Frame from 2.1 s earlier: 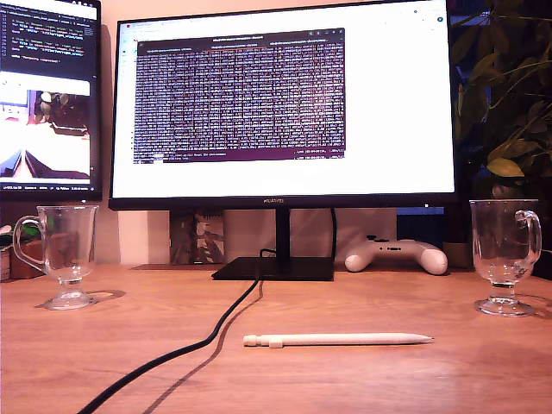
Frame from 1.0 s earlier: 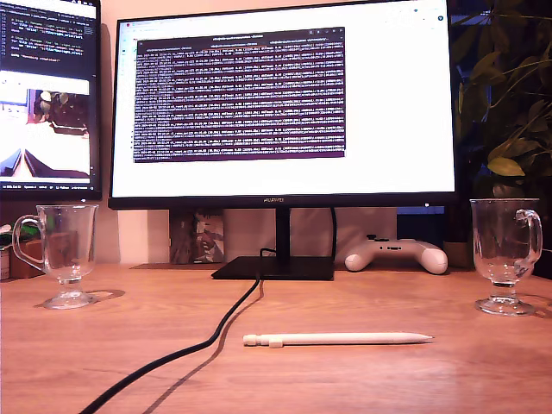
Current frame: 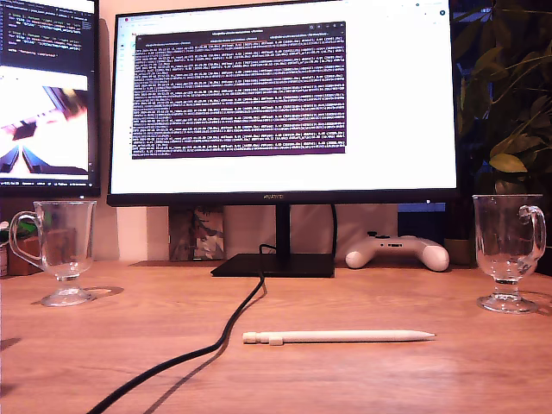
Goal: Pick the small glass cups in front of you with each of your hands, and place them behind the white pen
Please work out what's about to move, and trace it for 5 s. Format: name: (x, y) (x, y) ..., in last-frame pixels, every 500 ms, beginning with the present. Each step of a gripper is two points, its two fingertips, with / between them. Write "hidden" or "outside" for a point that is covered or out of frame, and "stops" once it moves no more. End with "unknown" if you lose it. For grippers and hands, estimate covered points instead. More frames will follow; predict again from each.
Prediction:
clear glass cup with handle: (60, 250) (60, 250) (60, 250) (60, 250) (60, 250) (60, 250) (60, 250) (60, 250) (60, 250) (58, 249) (55, 238)
clear glass cup with handle: (509, 251) (509, 251) (509, 251) (509, 251) (510, 250) (509, 249) (506, 248) (505, 248) (504, 248) (502, 248) (485, 230)
left gripper: outside outside outside outside outside outside outside (4, 202)/(0, 198) (22, 220)/(3, 219) (27, 239)/(11, 237) (29, 222)/(22, 217)
right gripper: outside outside (520, 185)/(548, 180) (522, 216)/(550, 207) (527, 243)/(546, 231) (526, 246)/(539, 236) (523, 245)/(531, 236) (522, 245)/(530, 236) (520, 245)/(529, 236) (518, 245)/(527, 236) (498, 218)/(507, 211)

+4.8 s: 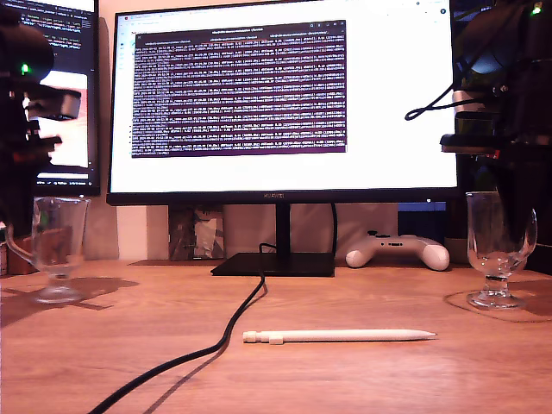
clear glass cup with handle: (54, 248) (57, 224) (134, 177) (174, 165) (214, 152) (238, 145) (240, 143) (242, 142) (252, 160) (268, 192) (283, 223)
clear glass cup with handle: (500, 248) (461, 203) (423, 203) (401, 218) (379, 233) (368, 245) (379, 254) (378, 257) stops
left gripper: (22, 238)/(17, 234) (40, 198)/(29, 191) (109, 150)/(104, 145) (147, 139)/(148, 133) (185, 128)/(191, 122) (208, 122)/(217, 115) (210, 121)/(219, 113) (211, 120)/(221, 112) (221, 138)/(231, 130) (238, 170)/(247, 162) (254, 201)/(262, 194)
right gripper: (516, 245)/(524, 236) (471, 179)/(481, 173) (430, 178)/(447, 173) (409, 193)/(425, 187) (388, 208)/(404, 200) (378, 222)/(394, 212) (393, 240)/(408, 224) (387, 243)/(414, 229) outside outside outside

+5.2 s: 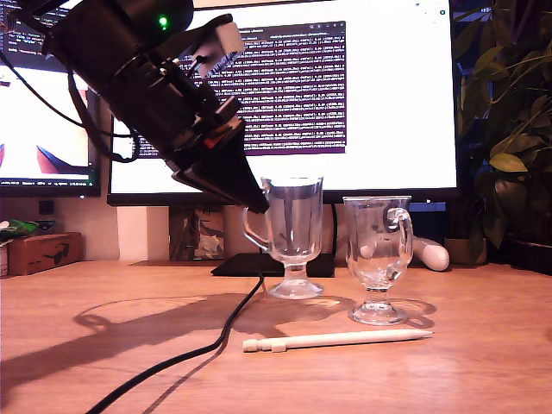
clear glass cup with handle: (290, 235) (287, 244) (285, 252) (283, 260) (283, 260) (283, 260) (283, 260) (283, 260) (283, 260) (283, 263) (283, 267)
left gripper: (260, 214)/(268, 207) (256, 218)/(264, 210) (252, 221)/(261, 213) (248, 225)/(257, 216) outside outside outside outside outside outside outside

